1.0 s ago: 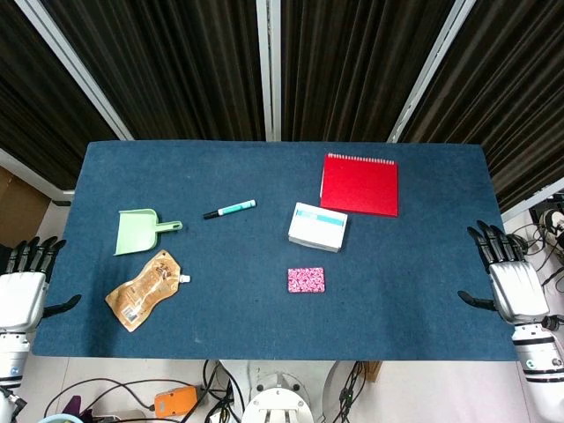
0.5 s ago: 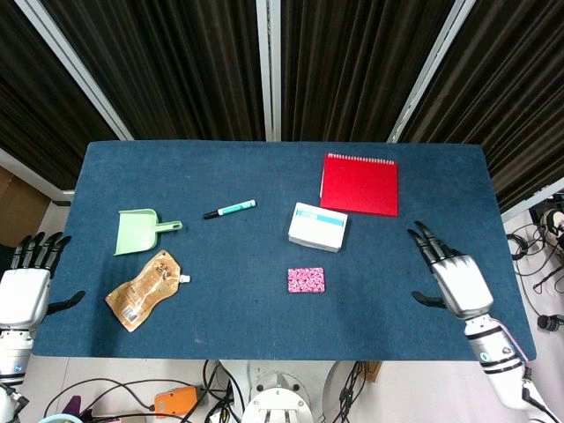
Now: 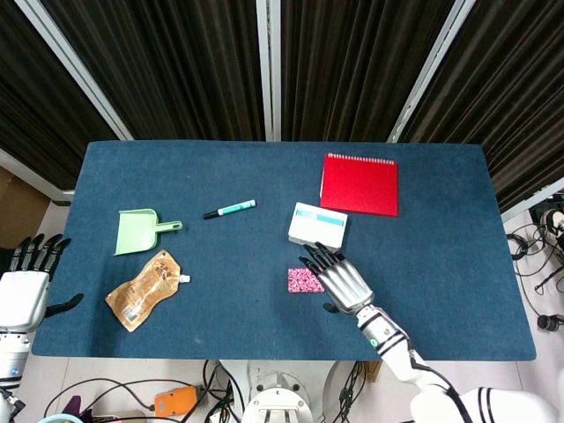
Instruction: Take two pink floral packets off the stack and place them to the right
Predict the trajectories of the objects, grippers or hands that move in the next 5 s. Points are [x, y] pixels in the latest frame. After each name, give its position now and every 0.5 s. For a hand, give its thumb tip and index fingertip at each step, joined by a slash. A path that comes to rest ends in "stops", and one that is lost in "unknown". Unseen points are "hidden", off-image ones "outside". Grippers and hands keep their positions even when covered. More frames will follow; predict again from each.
pink floral packet: [306, 280] [306, 280] [306, 280] [306, 280] [306, 280] [306, 279] [304, 278] [332, 266] [390, 266] [397, 269] [397, 269]
right robot hand: [323, 306]/[300, 257] [311, 298]/[293, 260] [310, 295]/[293, 260] [309, 294]/[293, 262] [308, 293]/[294, 262] [309, 293]/[296, 260] [308, 291]/[294, 259] [337, 281]/[325, 249] [391, 280]/[385, 247] [390, 284]/[382, 251] [353, 284]/[338, 249]

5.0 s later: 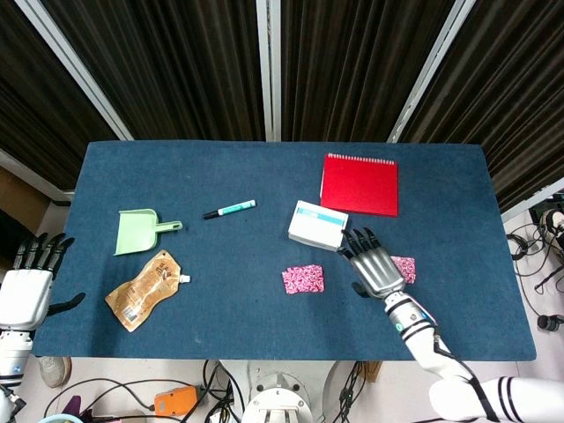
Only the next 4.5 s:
pink floral packet: [301, 280] [301, 280] [301, 280] [301, 279] [301, 278] [302, 278] [305, 273] [360, 289] [382, 315] [382, 316]
right robot hand: [353, 284]/[338, 249] [309, 294]/[293, 261] [307, 293]/[292, 261] [306, 292]/[292, 260] [306, 292]/[293, 260] [307, 292]/[293, 259] [310, 287]/[297, 256] [367, 304]/[352, 271] [389, 329]/[374, 297] [401, 321]/[385, 279]

